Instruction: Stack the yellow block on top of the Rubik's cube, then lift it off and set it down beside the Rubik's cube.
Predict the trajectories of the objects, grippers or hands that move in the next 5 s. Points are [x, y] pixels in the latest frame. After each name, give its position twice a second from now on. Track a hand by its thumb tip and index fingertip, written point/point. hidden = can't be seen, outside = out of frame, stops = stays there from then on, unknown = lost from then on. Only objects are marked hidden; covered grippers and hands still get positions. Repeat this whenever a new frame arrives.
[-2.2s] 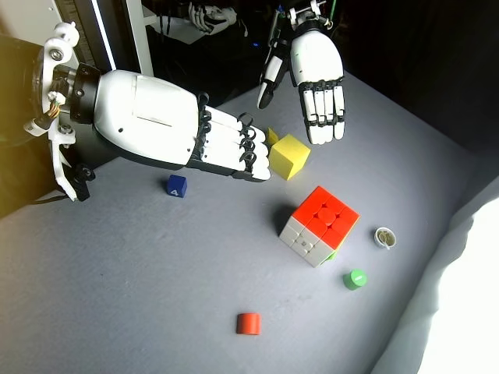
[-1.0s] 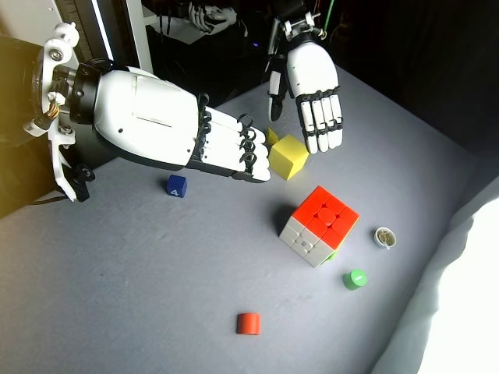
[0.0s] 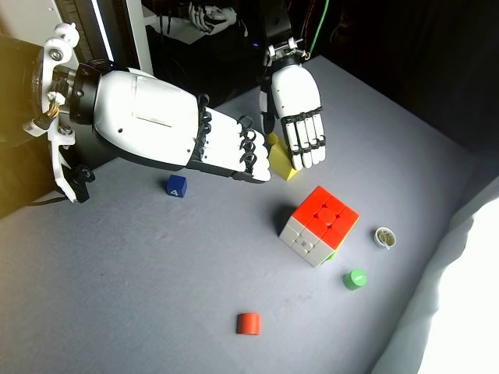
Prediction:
yellow block: [288, 157] [288, 157] [288, 157] [288, 158] [288, 158] [286, 155] [291, 157] [309, 162] [337, 162] [350, 168] [337, 180]
right robot hand: [267, 133]/[298, 169] [267, 136]/[301, 172] [273, 136]/[310, 174] [272, 143]/[306, 179] [274, 146]/[305, 181] [276, 144]/[298, 175] [284, 145]/[299, 175] [303, 148]/[317, 181] [333, 148]/[346, 183] [346, 152]/[357, 190] [336, 163]/[340, 204]

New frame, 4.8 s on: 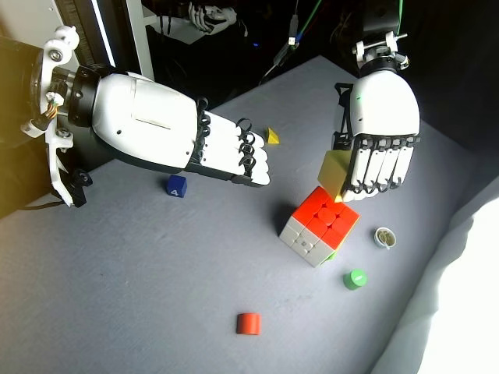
yellow block: [342, 175] [329, 187] [332, 195] [330, 200] [330, 203] stops
left robot hand: [199, 122]/[262, 142] [199, 122]/[260, 143] [199, 122]/[261, 143] [199, 122]/[261, 143] [199, 122]/[261, 141] [199, 122]/[261, 141] [199, 122]/[261, 142] [199, 122]/[262, 143] [203, 122]/[265, 145] [212, 124]/[273, 147] [214, 129]/[276, 153]
right robot hand: [341, 158]/[347, 199] [329, 170]/[330, 213] [331, 177]/[332, 222] [329, 183]/[329, 228] [330, 186]/[329, 231] [330, 188]/[331, 234] [327, 189]/[332, 240] [313, 191]/[334, 250] [292, 188]/[335, 254] [280, 180]/[336, 256] [283, 173]/[352, 252]

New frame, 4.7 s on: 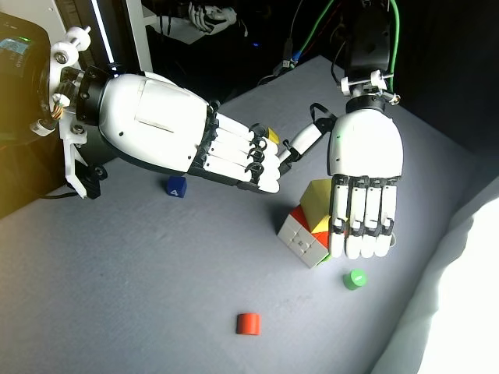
left robot hand: [215, 125]/[276, 147] [213, 132]/[276, 156] [211, 145]/[279, 173] [221, 156]/[294, 192] [256, 153]/[324, 189] [296, 150]/[360, 183] [318, 153]/[380, 187] [327, 161]/[388, 199] [337, 169]/[395, 211] [339, 173]/[398, 217] [337, 175]/[398, 219]
right robot hand: [275, 176]/[336, 256] [288, 172]/[363, 249] [305, 167]/[390, 239] [321, 160]/[409, 223] [319, 145]/[399, 200] [300, 123]/[362, 174] [290, 112]/[344, 161] [286, 109]/[338, 157] [282, 106]/[332, 153] [282, 104]/[329, 152] [283, 103]/[327, 151]

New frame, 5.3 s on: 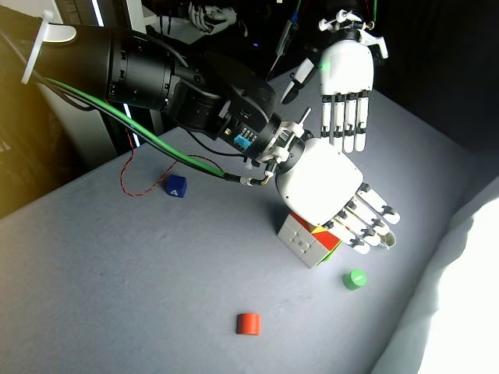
yellow block: [330, 205] [328, 203] [323, 199] [305, 192] [246, 185] hidden hidden hidden hidden [232, 206] hidden
left robot hand: [335, 176]/[398, 221] [328, 180]/[366, 207] [321, 178]/[355, 204] [301, 166]/[340, 187] [248, 158]/[282, 178] [240, 168]/[272, 191] [232, 178]/[262, 204] [224, 188]/[253, 217] [225, 181]/[254, 207] [228, 177]/[257, 201] [230, 175]/[266, 202]

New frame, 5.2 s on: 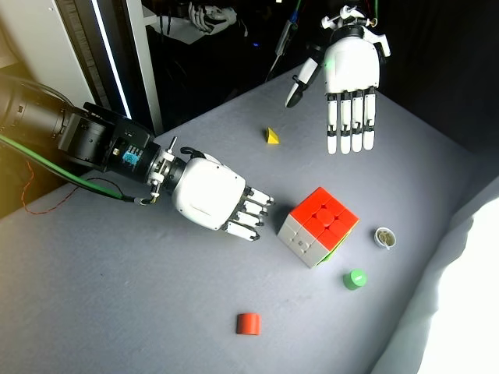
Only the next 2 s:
left robot hand: [231, 174]/[271, 203] [245, 166]/[291, 213] [240, 134]/[284, 202] [238, 102]/[308, 156] [223, 134]/[300, 170]

